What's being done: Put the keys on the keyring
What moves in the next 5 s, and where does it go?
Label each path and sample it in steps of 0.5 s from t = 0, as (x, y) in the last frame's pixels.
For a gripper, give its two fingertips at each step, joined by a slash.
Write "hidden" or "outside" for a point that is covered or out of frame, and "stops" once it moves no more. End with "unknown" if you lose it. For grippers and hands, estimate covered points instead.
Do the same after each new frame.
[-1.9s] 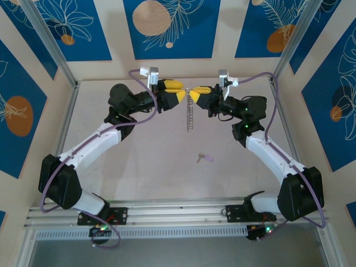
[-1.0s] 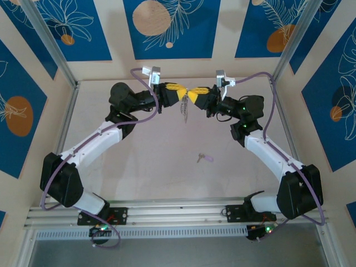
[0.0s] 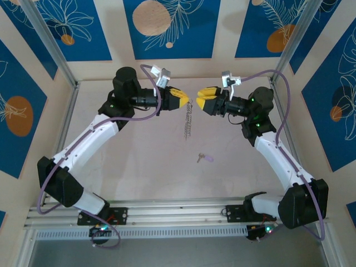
metal key holder with rings: (189, 119) (187, 116) (187, 120) (190, 115) (189, 109) (188, 107) (186, 108) (185, 109) (186, 112) (187, 115) (189, 120)
robot's left gripper: (188, 99)/(188, 99) (188, 103)/(188, 103) (189, 102)/(189, 102) (178, 87)/(181, 94) (183, 85)/(183, 90) (184, 85)/(184, 89) (186, 86)/(186, 90) (188, 88)/(188, 88) (191, 94)/(191, 94) (189, 101)/(189, 101) (191, 102)/(191, 103)
robot's right gripper: (197, 99)/(198, 93) (192, 103)/(193, 97) (190, 102)/(190, 101) (195, 94)/(195, 94) (194, 86)/(194, 85) (190, 88)/(190, 87) (190, 88)/(190, 87) (190, 88)/(190, 86) (201, 94)/(203, 88) (194, 101)/(194, 95) (191, 101)/(192, 97)

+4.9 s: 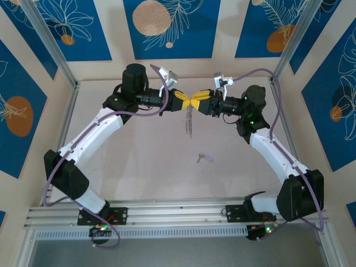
metal key holder with rings: (189, 120) (189, 120) (190, 117) (194, 110) (194, 108) (191, 106) stops
robot's left gripper: (191, 103)/(191, 103) (191, 102)/(191, 102) (191, 99)/(192, 100) (184, 88)/(187, 95) (189, 87)/(190, 92) (190, 87)/(191, 90) (192, 86)/(192, 89) stops
robot's right gripper: (191, 101)/(192, 97) (191, 103)/(192, 99) (192, 100)/(192, 100) (197, 94)/(197, 94) (196, 90)/(196, 90) (196, 88)/(196, 88) stops

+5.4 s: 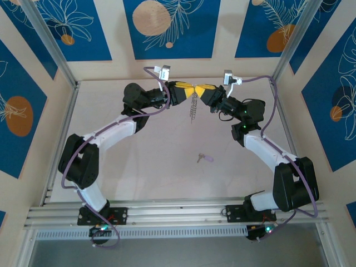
metal key holder with rings: (194, 105) (192, 105) (195, 106) (193, 109) (188, 110) (191, 117) (192, 117) (192, 115) (195, 112) (196, 109) (190, 107)
robot's left gripper: (194, 88)/(194, 90) (194, 86)/(194, 89) (194, 87)/(194, 87) (193, 94)/(193, 94) (186, 99)/(186, 99) (190, 101)/(190, 101) (193, 102)/(193, 102) (194, 101)/(194, 101) (192, 95)/(194, 101) (187, 89)/(189, 94) (189, 88)/(190, 92)
robot's right gripper: (196, 87)/(196, 87) (196, 87)/(196, 87) (197, 86)/(197, 86) (211, 92)/(213, 89) (212, 101)/(214, 100) (204, 100)/(206, 96) (199, 101)/(200, 97) (196, 101)/(197, 99) (197, 98)/(197, 98) (199, 90)/(200, 90) (196, 91)/(196, 91)

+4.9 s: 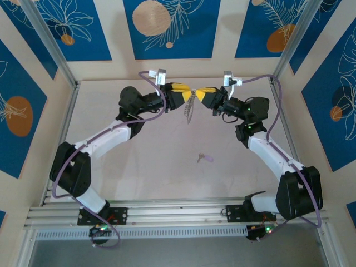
metal key holder with rings: (190, 107) (189, 107) (192, 109) (193, 110) (193, 110) (192, 109) (191, 109) (188, 114) (183, 120) (176, 123) (174, 126)
robot's left gripper: (189, 88)/(190, 92) (192, 87)/(192, 91) (193, 89)/(194, 92) (193, 90)/(194, 92) (193, 90)/(194, 92) (194, 91)/(194, 91) (194, 92)/(194, 92) (189, 97)/(189, 97) (179, 105)/(179, 105) (175, 108)/(175, 108) (175, 110)/(175, 110)
robot's right gripper: (197, 91)/(197, 91) (196, 92)/(196, 91) (196, 91)/(196, 91) (196, 91)/(196, 91) (197, 90)/(197, 90) (197, 90)/(197, 90) (197, 91)/(197, 90) (209, 96)/(212, 92) (208, 127)/(213, 130) (196, 153)/(202, 156) (197, 157)/(203, 160)

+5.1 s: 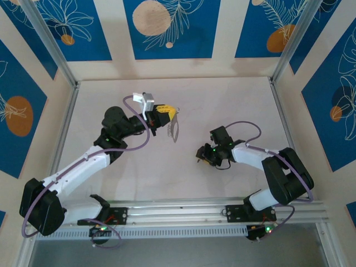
robot's right gripper: (198, 156)/(204, 159) (201, 140)/(206, 144) (202, 147)/(208, 150) (201, 149)/(207, 152) (202, 151)/(204, 152) (201, 149)/(204, 151) (199, 150)/(204, 152) (200, 152)/(203, 153) stops

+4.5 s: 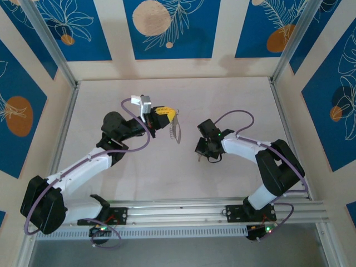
metal key holder with rings: (175, 127) (176, 126) (176, 126) (176, 127) (176, 127) (177, 126) (177, 126) (178, 126) (178, 126) (180, 124) (182, 122)
key with purple tag: (204, 155) (204, 154) (204, 154) (204, 154) (204, 154) (204, 154) (204, 154) (203, 152) (202, 139) (201, 127) (199, 115)
robot's left gripper: (174, 111)/(174, 111) (174, 111)/(174, 111) (174, 111)/(175, 111) (174, 111)/(174, 111) (175, 111)/(175, 111) (174, 110)/(174, 110) (175, 111)/(175, 111) (175, 111)/(175, 111) (176, 112)/(176, 112) (178, 108)/(178, 108) (180, 107)/(180, 107)
robot's right gripper: (202, 151)/(202, 152) (203, 151)/(204, 152) (202, 151)/(208, 154) (202, 151)/(207, 153) (202, 152)/(205, 153) (202, 151)/(205, 153) (202, 151)/(205, 152) (204, 151)/(204, 151) (200, 133)/(200, 133) (198, 112)/(198, 112) (200, 111)/(200, 111)

